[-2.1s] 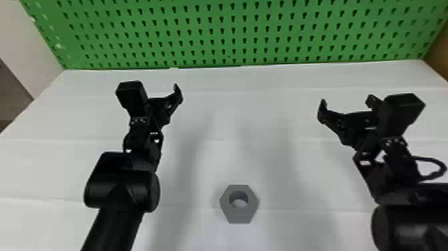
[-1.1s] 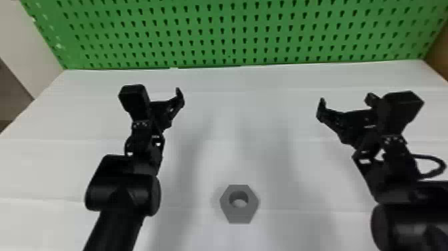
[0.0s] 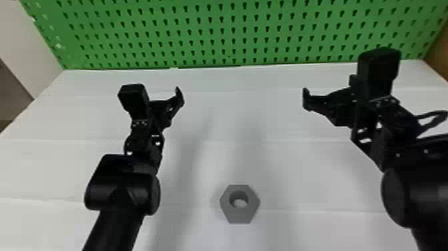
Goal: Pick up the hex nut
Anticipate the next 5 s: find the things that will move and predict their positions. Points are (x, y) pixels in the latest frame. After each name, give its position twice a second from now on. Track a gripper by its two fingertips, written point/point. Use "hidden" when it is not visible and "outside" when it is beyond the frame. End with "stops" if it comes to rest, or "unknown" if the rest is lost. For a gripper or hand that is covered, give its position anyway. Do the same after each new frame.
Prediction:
robot's right gripper: (305, 93)/(348, 81) (296, 99)/(336, 87) (289, 111)/(327, 98) (281, 123)/(317, 110) (268, 137)/(302, 123) (254, 150)/(284, 135) (247, 158)/(276, 142) (244, 171)/(271, 154) (242, 182)/(269, 164) (240, 190)/(267, 172) (240, 199)/(265, 181)

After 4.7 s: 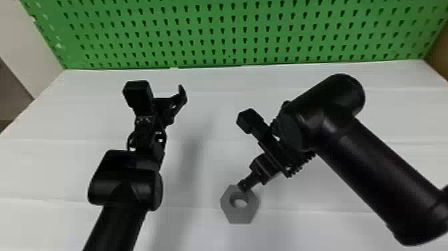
gray hex nut: (239, 204) (239, 204) (240, 202) (240, 201) (242, 198) (242, 193) (242, 187) (242, 176) (247, 159) (255, 146) (267, 130)
robot's right gripper: (240, 195)/(266, 177) (238, 200)/(264, 182) (239, 198)/(263, 180) (239, 201)/(261, 184) (242, 196)/(250, 190) (242, 194)/(248, 189) (239, 192)/(245, 187) (240, 178)/(247, 173) (248, 161)/(254, 157) (257, 146)/(264, 143) (269, 131)/(276, 129)

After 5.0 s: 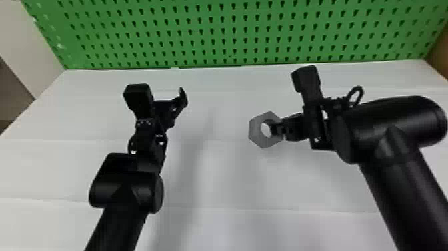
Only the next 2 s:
gray hex nut: (267, 130) (282, 119) (298, 108) (318, 100) (340, 102)
robot's right gripper: (269, 131)/(276, 129) (281, 115)/(288, 114) (301, 106)/(310, 106) (326, 99)/(335, 99) (351, 105)/(361, 105)

